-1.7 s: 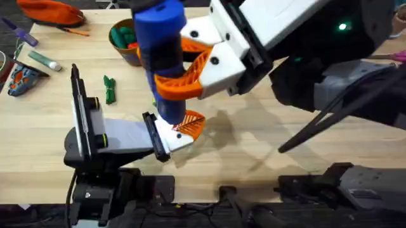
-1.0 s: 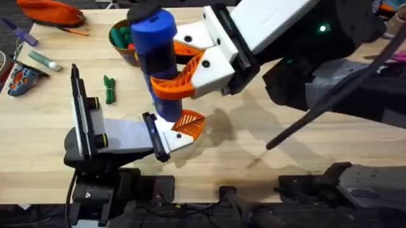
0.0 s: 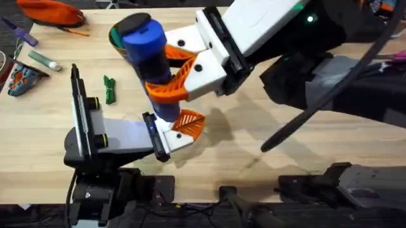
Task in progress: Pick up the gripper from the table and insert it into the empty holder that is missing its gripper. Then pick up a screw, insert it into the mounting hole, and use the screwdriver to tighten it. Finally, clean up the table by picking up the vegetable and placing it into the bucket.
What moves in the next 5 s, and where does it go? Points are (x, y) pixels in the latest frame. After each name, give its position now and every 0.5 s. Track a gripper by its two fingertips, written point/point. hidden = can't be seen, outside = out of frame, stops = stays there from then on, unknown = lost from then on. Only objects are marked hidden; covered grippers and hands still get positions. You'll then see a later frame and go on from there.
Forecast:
blue electric screwdriver: (152, 68) (152, 69) (151, 69) (150, 68) (149, 66) (148, 68) (147, 71) (152, 44) (192, 43) (233, 41) (265, 46)
right gripper: (146, 84)/(137, 60) (146, 84)/(137, 60) (145, 84)/(137, 60) (145, 84)/(136, 59) (144, 84)/(135, 58) (143, 85)/(134, 59) (142, 88)/(133, 62) (143, 54)/(135, 31) (181, 31)/(180, 25) (220, 28)/(224, 30) (250, 45)/(257, 39)

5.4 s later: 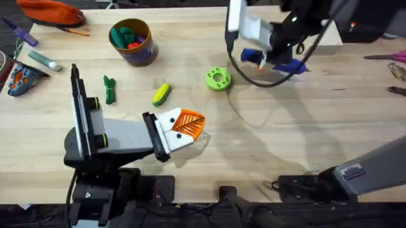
blue electric screwdriver: (274, 62) (272, 73) stops
left gripper: (204, 117)/(205, 118) (204, 117)/(205, 118) (204, 117)/(205, 118) (204, 117)/(205, 118) (204, 117)/(205, 118) (204, 117)/(205, 118) (204, 117)/(205, 118) (201, 110)/(208, 126) (195, 99)/(213, 132) (175, 88)/(202, 116) (153, 76)/(180, 87)
right gripper: (259, 69)/(261, 59) (259, 83)/(261, 72) (260, 84)/(261, 72) (261, 86)/(261, 67) (262, 88)/(260, 62) (281, 64)/(278, 49) (305, 33)/(302, 35) (305, 37)/(304, 46) (285, 70)/(287, 75) (285, 68)/(287, 74) (284, 65)/(287, 73)

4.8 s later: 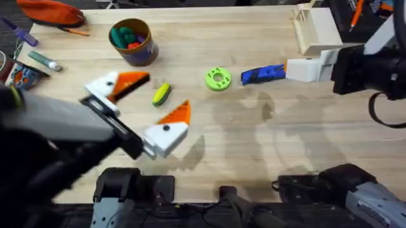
yellow toy corn: (162, 94) (162, 94) (162, 94) (162, 94) (162, 94) (158, 94) (137, 58) (117, 23) (117, 13) (133, 27) (141, 34)
left gripper: (150, 75)/(188, 100) (159, 77)/(166, 68) (149, 82)/(168, 83) (140, 87)/(170, 99) (145, 91)/(176, 103) (154, 94)/(165, 99) (133, 58)/(146, 61) (112, 22)/(127, 23) (111, 10)/(126, 11) (121, 24)/(142, 26) (118, 30)/(151, 32)

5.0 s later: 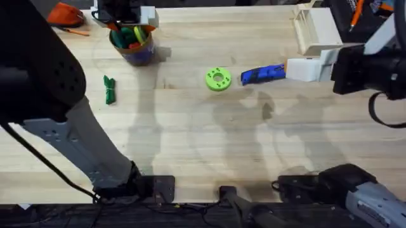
green toy asparagus bundle: (110, 90) (110, 90) (110, 90) (110, 90) (110, 90) (110, 90) (109, 90) (91, 59) (100, 17) (120, 12) (132, 25)
left gripper: (118, 30)/(151, 32) (100, 19)/(141, 20) (81, 78)/(119, 70) (82, 101)/(117, 94) (89, 98)/(122, 93) (100, 94)/(118, 91) (105, 91)/(113, 89) (87, 58)/(95, 57) (96, 16)/(105, 15) (111, 9)/(127, 7) (114, 21)/(141, 17)

